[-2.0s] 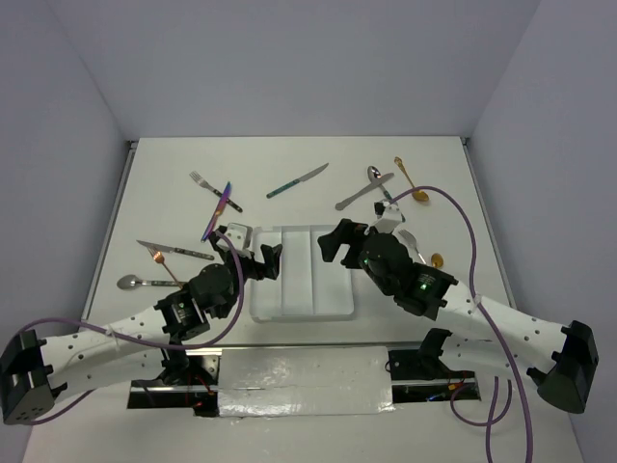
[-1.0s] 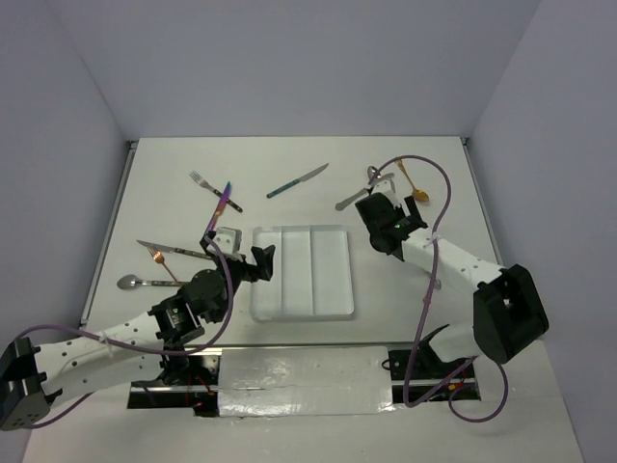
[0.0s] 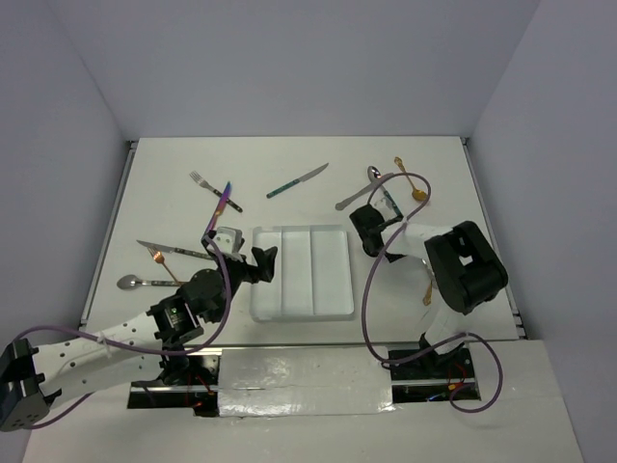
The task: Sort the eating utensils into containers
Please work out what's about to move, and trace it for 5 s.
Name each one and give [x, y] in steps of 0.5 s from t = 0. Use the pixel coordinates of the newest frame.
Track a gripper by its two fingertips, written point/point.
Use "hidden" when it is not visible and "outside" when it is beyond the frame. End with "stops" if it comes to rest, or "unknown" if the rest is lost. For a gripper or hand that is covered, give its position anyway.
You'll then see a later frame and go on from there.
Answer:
silver fork: [420, 258] hidden hidden hidden hidden hidden [366, 238] [312, 240] [312, 248] [327, 262] [330, 268]
robot's right gripper: [408, 252]/[420, 246] [411, 249]/[420, 244] [417, 249]/[423, 246] [419, 248]/[421, 247] [422, 248]/[422, 248] [429, 247]/[429, 247] [364, 226]/[364, 226] [297, 232]/[297, 232] [313, 238]/[313, 238] [329, 254]/[329, 254] [332, 257]/[336, 257]

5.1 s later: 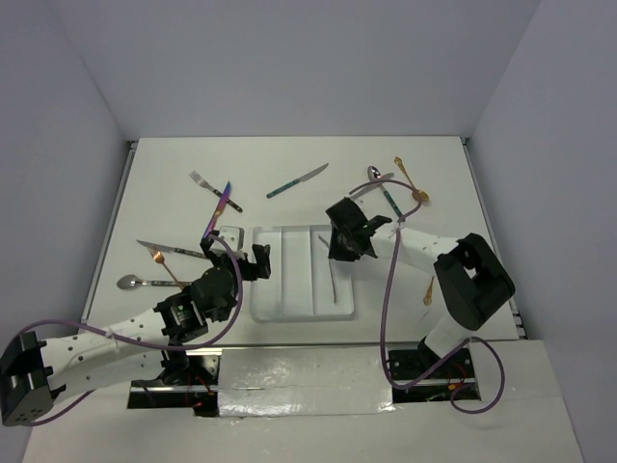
gold spoon: [433, 278] [433, 278] [433, 278] [429, 280] [424, 282] [417, 275] [376, 254] [314, 248] [291, 264] [293, 271] [294, 271]
robot's right gripper: [332, 256]/[337, 257] [384, 222]/[395, 227] [434, 238]/[445, 248] [430, 259]/[441, 267] [423, 262]/[432, 268] [425, 264]/[425, 264] [359, 211]/[359, 211] [299, 223]/[299, 223] [283, 238]/[283, 238] [291, 245]/[295, 247] [295, 229]/[304, 229]

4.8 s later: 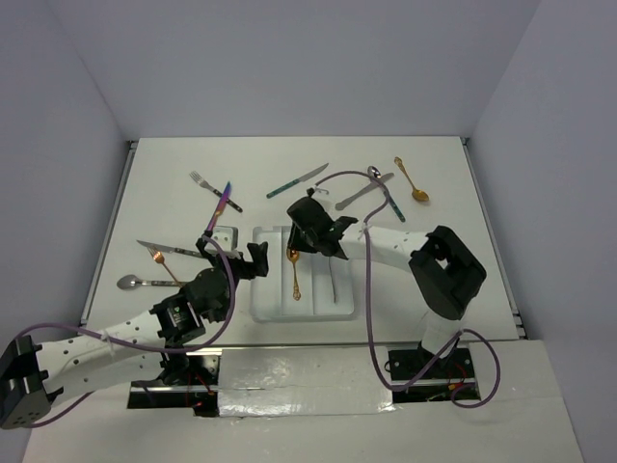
robot's right gripper: [290, 242]/[299, 243] [344, 182]/[354, 182] [353, 162]/[361, 162] [361, 184]/[368, 189] [360, 188]/[367, 197] [357, 185]/[366, 197] [359, 189]/[367, 199] [360, 187]/[368, 197] [360, 194]/[368, 200] [362, 198]/[367, 202] [366, 200]/[366, 200]

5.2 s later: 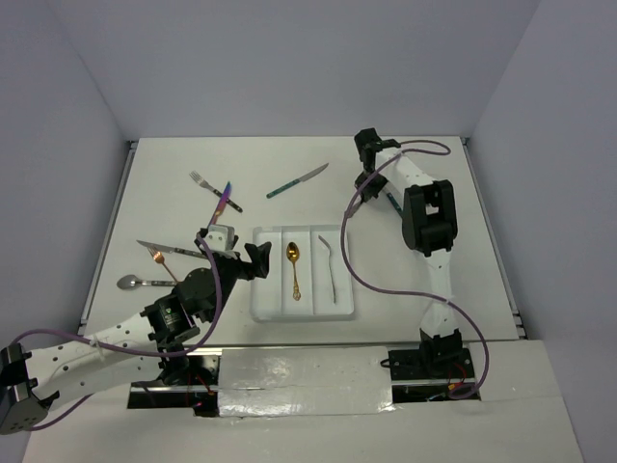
silver knife: [371, 191] [377, 177] [339, 190] [281, 232] [264, 259] [266, 269] [270, 270] stops
robot's left gripper: [238, 236]/[269, 241] [240, 237]/[270, 242] [227, 236]/[260, 239] [209, 240]/[241, 238] [208, 241]/[239, 238] [207, 241]/[239, 238] [207, 241]/[238, 238] [207, 241]/[238, 238] [208, 240]/[239, 238] [246, 234]/[278, 241] [223, 162]/[253, 167]
robot's right gripper: [367, 200]/[367, 200] [376, 182]/[376, 182] [341, 183]/[341, 183] [275, 239]/[276, 239] [264, 263]/[264, 263] [269, 273]/[270, 273] [272, 274]/[272, 274] [267, 274]/[275, 274] [273, 249]/[281, 249] [313, 258]/[323, 255] [307, 263]/[319, 256]

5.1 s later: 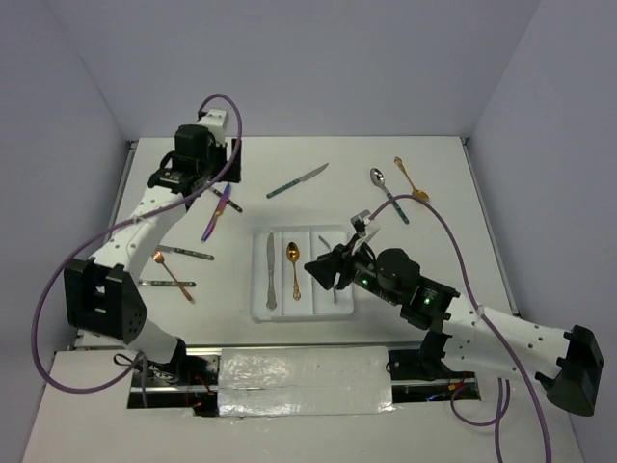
iridescent knife: [217, 211] [217, 211] [217, 211] [217, 211] [217, 211] [217, 211] [217, 211] [220, 204] [240, 209] [258, 234] [271, 257]
robot's left gripper: [211, 163]/[240, 168] [190, 198]/[212, 206] [201, 206]/[219, 214] [203, 211]/[221, 219] [205, 212]/[222, 220] [207, 213]/[222, 220] [214, 215]/[217, 217] [218, 214]/[220, 215] [239, 209]/[241, 209] [261, 248]/[263, 248] [272, 260]/[274, 260]
robot's right gripper: [306, 264]/[317, 257] [302, 266]/[312, 260] [299, 271]/[309, 265] [298, 273]/[308, 266] [299, 272]/[309, 266] [299, 272]/[309, 266] [300, 271]/[309, 265] [299, 273]/[308, 267] [303, 268]/[314, 264] [312, 262]/[323, 259] [312, 263]/[323, 260]

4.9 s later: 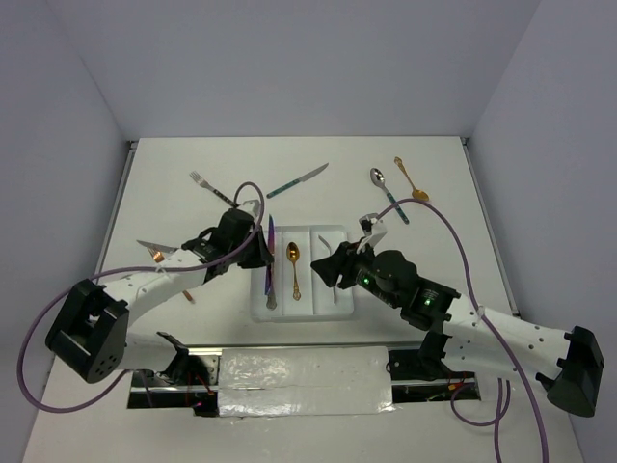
iridescent knife: [270, 255] [269, 262] [267, 269] [262, 273] stops
robot's left gripper: [269, 259]/[272, 258] [264, 264]/[267, 264] [265, 272]/[268, 272] [261, 258]/[277, 257] [235, 219]/[248, 212] [169, 264]/[178, 252] [162, 276]/[170, 264] [165, 274]/[172, 264] [166, 276]/[172, 266] [166, 274]/[170, 270] [168, 269]/[168, 268]

